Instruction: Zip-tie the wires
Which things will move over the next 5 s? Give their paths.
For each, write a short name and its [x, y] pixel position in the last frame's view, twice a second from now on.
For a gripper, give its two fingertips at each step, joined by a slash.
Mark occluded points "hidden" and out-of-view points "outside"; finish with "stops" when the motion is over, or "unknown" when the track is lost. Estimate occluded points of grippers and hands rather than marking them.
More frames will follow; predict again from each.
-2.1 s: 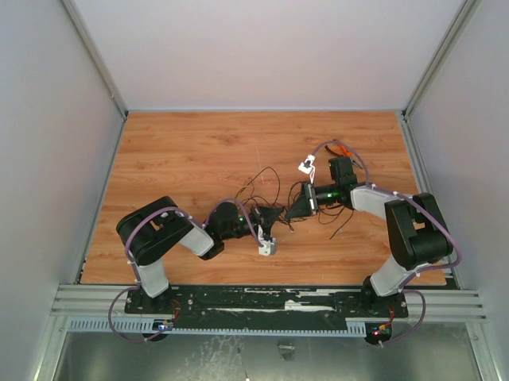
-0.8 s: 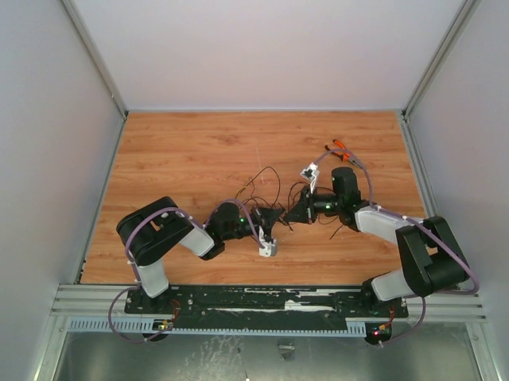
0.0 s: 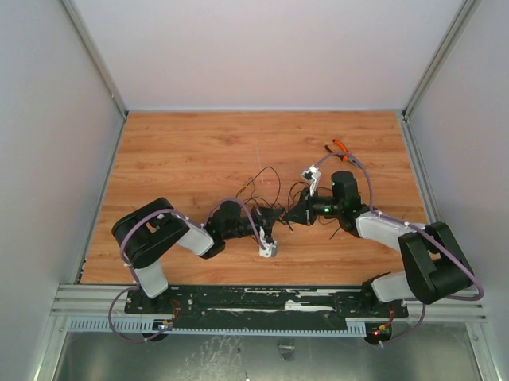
right gripper: [283, 217]/[283, 220] [283, 217]/[283, 221] [282, 217]/[282, 221] [282, 217]/[282, 221] [283, 217]/[283, 221] [284, 217]/[285, 220] [285, 215]/[287, 220] [285, 213]/[287, 218] [282, 210]/[284, 213] [285, 207]/[285, 210] [286, 201]/[286, 204]

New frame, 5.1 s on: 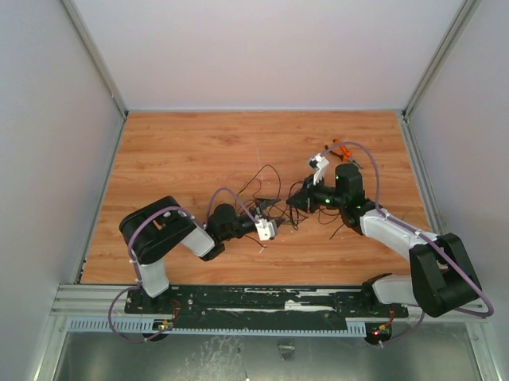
black zip tie: [292, 215] [292, 215] [291, 214] [290, 214] [290, 214] [290, 214] [290, 214] [290, 214] [290, 211] [287, 203] [284, 192]
left gripper: [281, 200]/[285, 220] [260, 182]/[274, 203] [260, 182]/[277, 197] [274, 200]/[285, 210] [285, 208]/[288, 210] [286, 206]/[288, 209] [288, 206]/[290, 209] [291, 206]/[292, 210] [289, 203]/[290, 205] [286, 199]/[287, 201] [282, 198]/[283, 201]
right gripper: [286, 200]/[286, 202] [288, 197]/[288, 200] [287, 196]/[287, 199] [287, 199]/[287, 201] [288, 199]/[288, 202] [288, 199]/[288, 202] [288, 199]/[288, 202] [287, 199]/[287, 202] [287, 193]/[287, 195] [286, 178]/[287, 180] [286, 162]/[287, 164]

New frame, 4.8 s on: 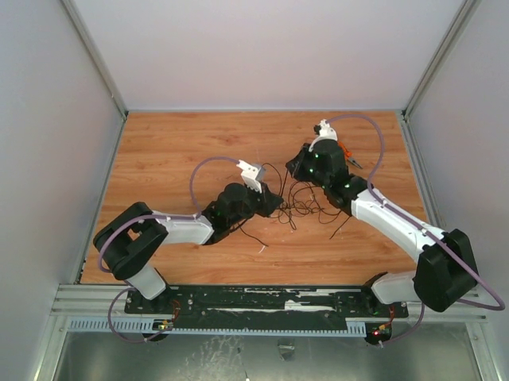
bundle of thin dark wires: [289, 204] [289, 203] [289, 203] [290, 202] [289, 200] [281, 195] [276, 196] [275, 195] [274, 194] [273, 191] [271, 186]
black zip tie: [284, 194] [283, 188] [285, 183] [288, 177] [278, 177] [265, 148] [258, 144] [258, 139] [257, 137] [251, 135] [246, 129]
left gripper: [282, 198]/[283, 201] [281, 198]/[282, 200] [281, 196]/[282, 198] [281, 194]/[282, 196] [272, 194]/[273, 197] [262, 171]/[262, 174] [253, 166]/[253, 169] [253, 163]/[253, 166] [252, 162]/[252, 165] [248, 160]/[248, 163] [243, 155]/[243, 158]
right gripper: [285, 164]/[286, 167] [287, 157]/[288, 160] [293, 153]/[293, 155] [298, 148]/[299, 150] [298, 141]/[306, 158] [297, 157]/[312, 179] [285, 175]/[307, 192] [271, 182]/[293, 193] [269, 176]/[272, 179] [282, 174]/[283, 176] [295, 170]/[296, 172]

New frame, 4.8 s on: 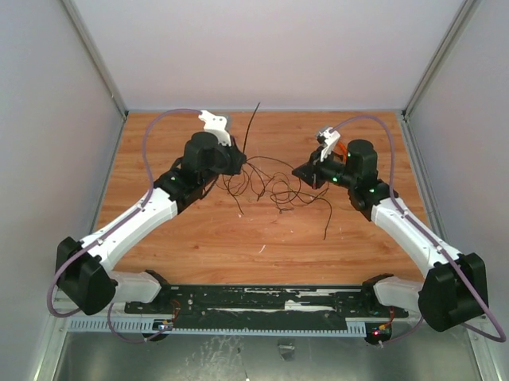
bundle of thin dark wires: [272, 188] [269, 183] [268, 185] [263, 185] [256, 186] stops
black zip tie: [248, 131] [241, 125] [240, 124] [239, 122] [238, 119] stops
left gripper: [246, 156]/[246, 160] [239, 152]/[239, 155] [237, 150]/[237, 153] [237, 149]/[237, 152] [236, 147]/[236, 150] [234, 146]/[234, 149] stops
right gripper: [291, 171]/[292, 173] [302, 168]/[303, 170] [302, 172]/[313, 182] [277, 181]/[295, 192] [249, 191]/[271, 201] [253, 187]/[264, 193] [261, 183]/[263, 186] [279, 184]/[281, 187] [282, 180]/[298, 192] [278, 172]/[296, 185] [266, 177]/[285, 188]

